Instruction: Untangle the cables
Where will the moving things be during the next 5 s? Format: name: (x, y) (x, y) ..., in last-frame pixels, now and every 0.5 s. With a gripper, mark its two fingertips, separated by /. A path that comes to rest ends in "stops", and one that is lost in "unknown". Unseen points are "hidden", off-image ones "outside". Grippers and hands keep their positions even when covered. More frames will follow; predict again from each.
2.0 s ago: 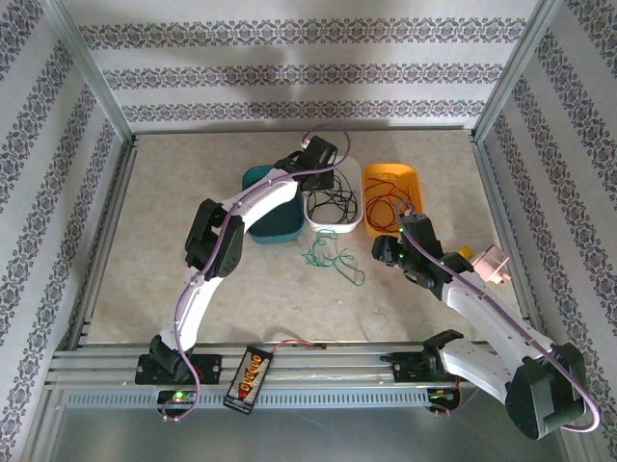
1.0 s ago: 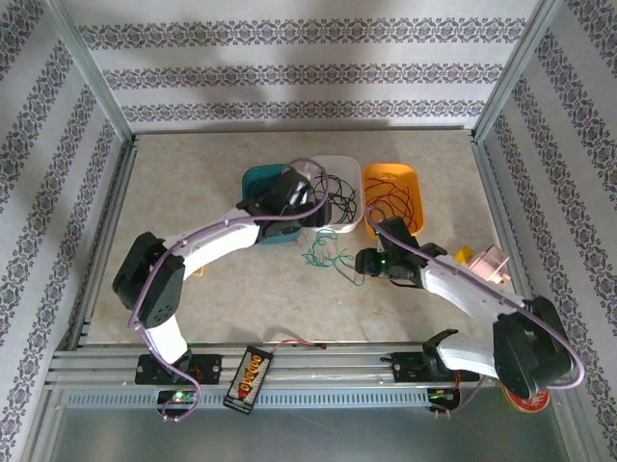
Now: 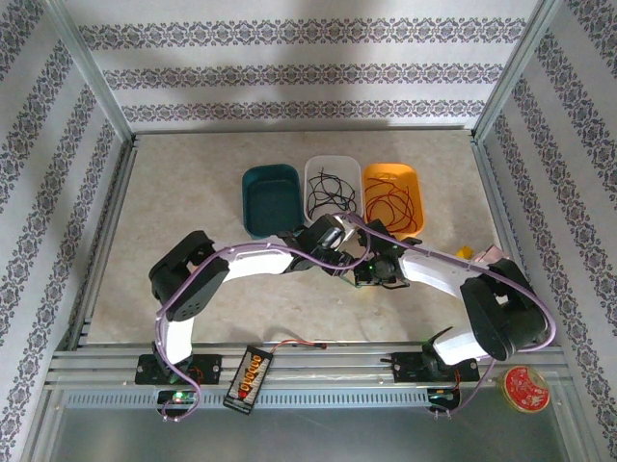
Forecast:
thin green cable: (344, 267) (364, 258) (384, 250) (394, 244) (388, 242) (379, 240) (370, 239) (348, 230) (306, 211) (277, 202) (273, 205)
red cables: (389, 205) (395, 204) (401, 204) (403, 203) (400, 203) (398, 201) stops
robot's left gripper: (331, 250)/(346, 261) (344, 257)/(344, 257) (334, 263)/(334, 263) (328, 261)/(328, 261) (328, 243)/(341, 250) (312, 218)/(330, 225) (296, 214)/(316, 219) (259, 214)/(282, 213) (212, 231)/(236, 222) (237, 228)/(261, 226) (296, 243)/(318, 252)
robot's right gripper: (361, 278)/(362, 278) (374, 270)/(374, 270) (397, 260)/(397, 260) (418, 261)/(418, 261) (408, 251)/(408, 251) (399, 247)/(399, 247) (386, 255)/(386, 255) (366, 238)/(366, 238) (299, 194)/(299, 194) (295, 195)/(307, 199) (332, 238)/(345, 240)

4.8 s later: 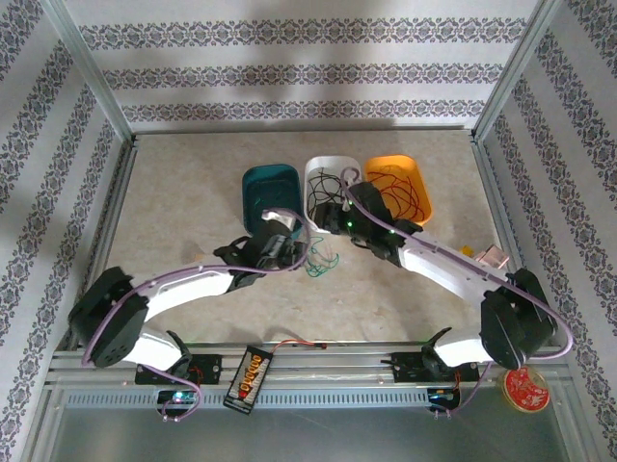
thin green cable: (320, 264) (320, 264) (320, 264) (324, 263) (328, 263) (331, 263) (332, 264) (335, 262) (343, 258) (352, 254) (353, 263)
robot's left gripper: (278, 242)/(301, 247) (309, 234)/(327, 244) (312, 232)/(328, 243) (317, 240)/(318, 240) (320, 230)/(320, 231) (316, 237)/(317, 238) (314, 238)/(314, 239) (311, 236)/(312, 236) (289, 232)/(290, 232) (290, 232)/(291, 232) (297, 236)/(298, 237)
robot's right gripper: (318, 213)/(331, 215) (344, 238)/(357, 241) (356, 240)/(369, 244) (354, 244)/(367, 247) (344, 257)/(358, 258) (337, 255)/(347, 256) (336, 259)/(344, 260) (341, 264)/(342, 264) (374, 252)/(374, 252) (373, 252)/(374, 253) (369, 257)/(382, 263)

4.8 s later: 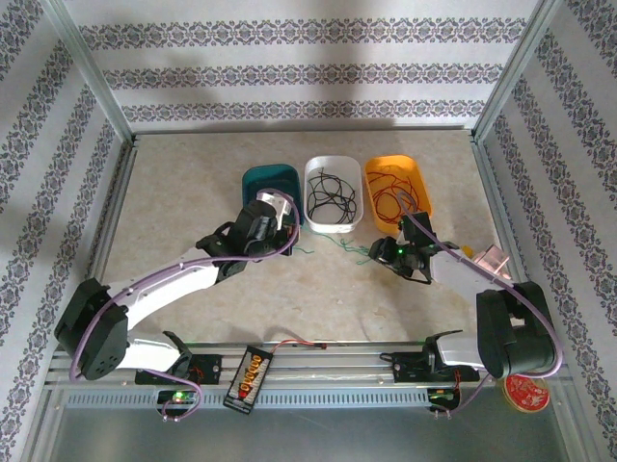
thin green cable: (321, 243) (323, 264) (324, 267) (324, 266) (325, 253) (296, 250) (291, 232) (295, 208) (298, 194) (291, 169) (266, 192)
thin green cable: (357, 251) (349, 279) (350, 284) (350, 283) (377, 264) (411, 266) (416, 264) (413, 260) (411, 257) (411, 251) (411, 251)
robot's left gripper: (295, 229)/(296, 229) (295, 246)/(296, 246) (294, 245)/(295, 245) (293, 243)/(293, 243) (284, 238)/(285, 238) (243, 231)/(244, 231) (237, 185)/(237, 185) (243, 169)/(243, 169) (253, 175)/(253, 175) (247, 137)/(247, 137) (230, 152)/(231, 152)
robot's right gripper: (373, 254)/(384, 261) (360, 256)/(375, 260) (347, 270)/(364, 271) (356, 278)/(362, 277) (381, 258)/(381, 258) (420, 264)/(420, 264) (412, 264)/(412, 264) (403, 259)/(403, 259) (402, 257)/(402, 257) stops

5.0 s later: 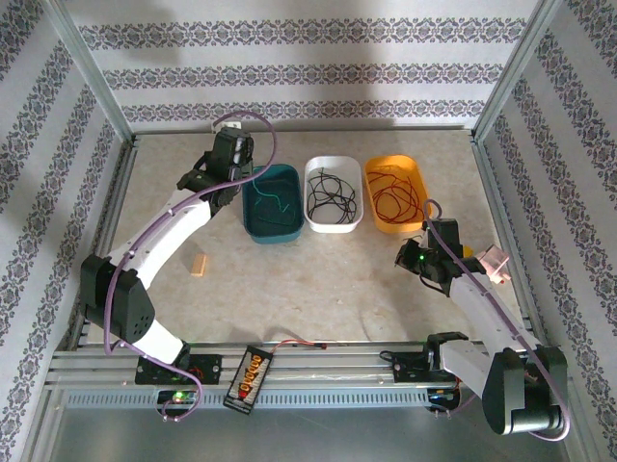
thin green cable: (266, 192) (264, 196) (280, 209) (275, 205) (267, 195) stops
thin green cable: (411, 251) (410, 251) (409, 250) (408, 249) (401, 246) (371, 240) (349, 242) (346, 234) (353, 220) (353, 215) (353, 213)
robot's left gripper: (230, 152)/(231, 152) (241, 174)/(241, 174) (260, 191)/(261, 191) (266, 187)/(268, 188) (253, 166)/(281, 172) (295, 219)/(318, 227) (325, 234)/(339, 242) (329, 230)/(342, 236) (330, 232)/(343, 240) (336, 230)/(348, 236) (339, 227)/(349, 232)
robot's right gripper: (400, 255)/(400, 255) (400, 256)/(400, 256) (399, 256)/(399, 256) (397, 255)/(397, 255) (390, 253)/(390, 253) (358, 243)/(358, 243) (337, 245)/(339, 246) (338, 234)/(339, 235) (348, 218)/(349, 219) stops

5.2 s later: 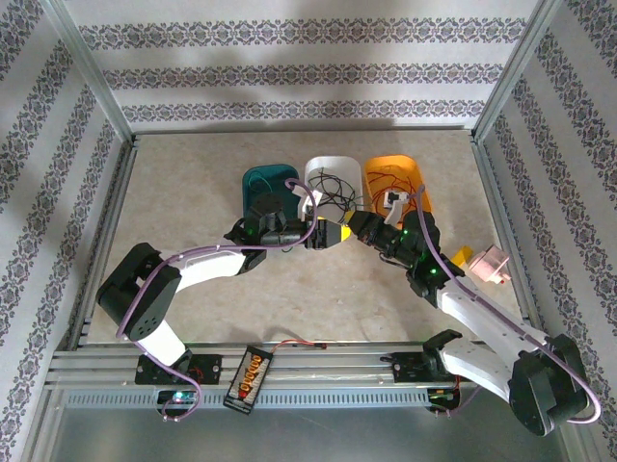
thin green cable: (353, 213) (354, 210) (359, 213) (364, 211) (355, 205) (353, 203) (342, 201) (330, 200) (310, 198) (276, 202) (276, 219)
robot's left gripper: (340, 227)/(349, 231) (347, 225)/(347, 225) (340, 233)/(340, 233) (329, 247)/(336, 252) (345, 224)/(353, 229) (350, 221)/(352, 222) (343, 223)/(343, 223) (329, 225)/(329, 225) (298, 215)/(298, 215) (267, 210)/(268, 210) (239, 183)/(266, 175)
robot's right gripper: (346, 215)/(346, 216) (347, 212)/(347, 212) (352, 217)/(352, 217) (368, 203)/(368, 203) (352, 208)/(352, 208) (349, 207)/(349, 207) (356, 213)/(356, 213) (358, 218)/(358, 218) (392, 210)/(393, 211) (372, 216)/(376, 219) (379, 214)/(397, 224)

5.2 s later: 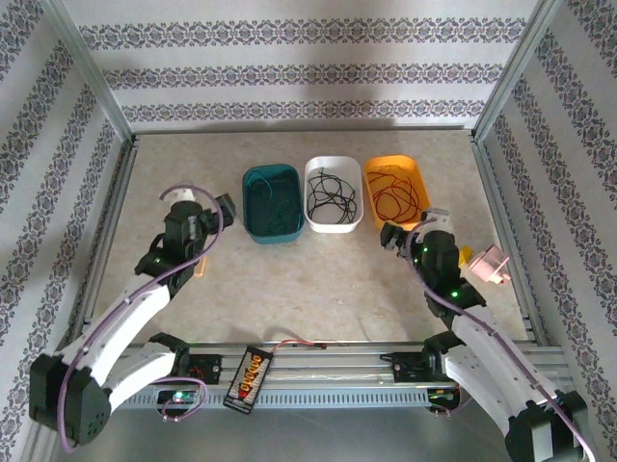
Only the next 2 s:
robot's left gripper: (190, 209)/(223, 198) (157, 248)/(192, 241) (165, 230)/(200, 225) (174, 219)/(207, 216) (176, 217)/(209, 215)
robot's right gripper: (390, 223)/(423, 228) (396, 224)/(430, 224) (409, 211)/(442, 215) (407, 211)/(440, 214) (397, 211)/(429, 210)

